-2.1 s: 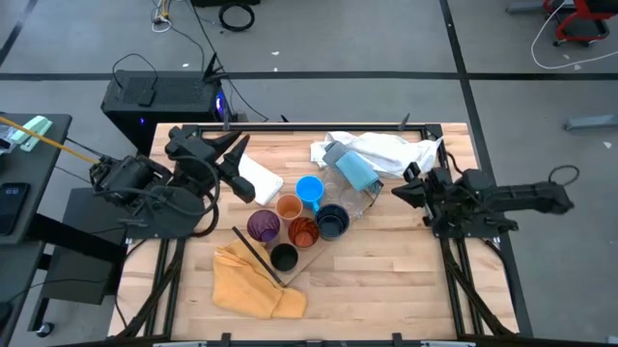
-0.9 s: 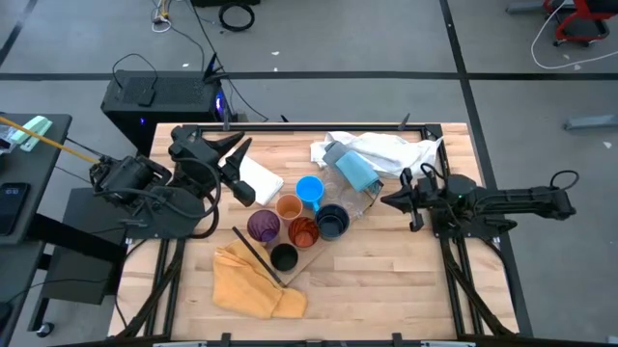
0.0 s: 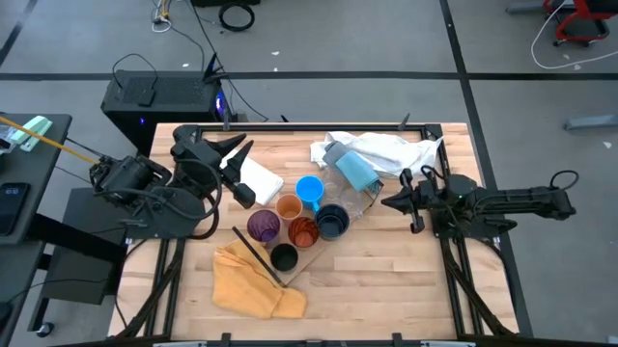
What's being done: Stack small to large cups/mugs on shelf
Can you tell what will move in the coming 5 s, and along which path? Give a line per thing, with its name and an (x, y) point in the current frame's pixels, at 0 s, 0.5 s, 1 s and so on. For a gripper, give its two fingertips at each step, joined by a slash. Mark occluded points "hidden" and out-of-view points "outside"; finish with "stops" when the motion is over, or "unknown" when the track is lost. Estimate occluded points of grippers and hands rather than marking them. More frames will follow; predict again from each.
robot's left gripper: (246, 136)/(253, 141) (247, 136)/(252, 141) (247, 136)/(253, 141) (247, 137)/(253, 143) (247, 138)/(253, 144) (247, 138)/(253, 144) (247, 138)/(253, 144) (248, 138)/(253, 143) (248, 141)/(254, 146) (308, 197)/(311, 203) (306, 227)/(306, 230)

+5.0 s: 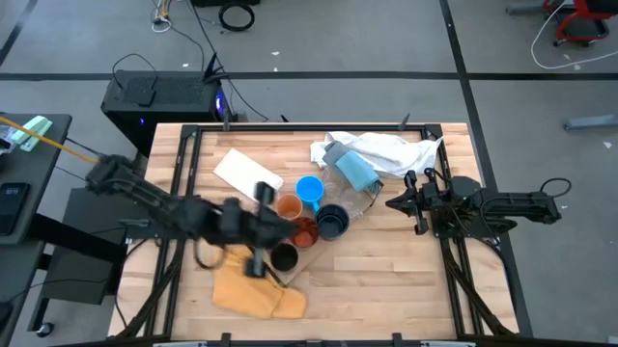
robot's left gripper: (306, 227)/(306, 230) (225, 188)/(225, 189) (222, 178)/(222, 179) (223, 169)/(223, 170) (219, 172)/(219, 172) (238, 185)/(238, 186) (243, 194)/(243, 194) (244, 199)/(244, 200) stops

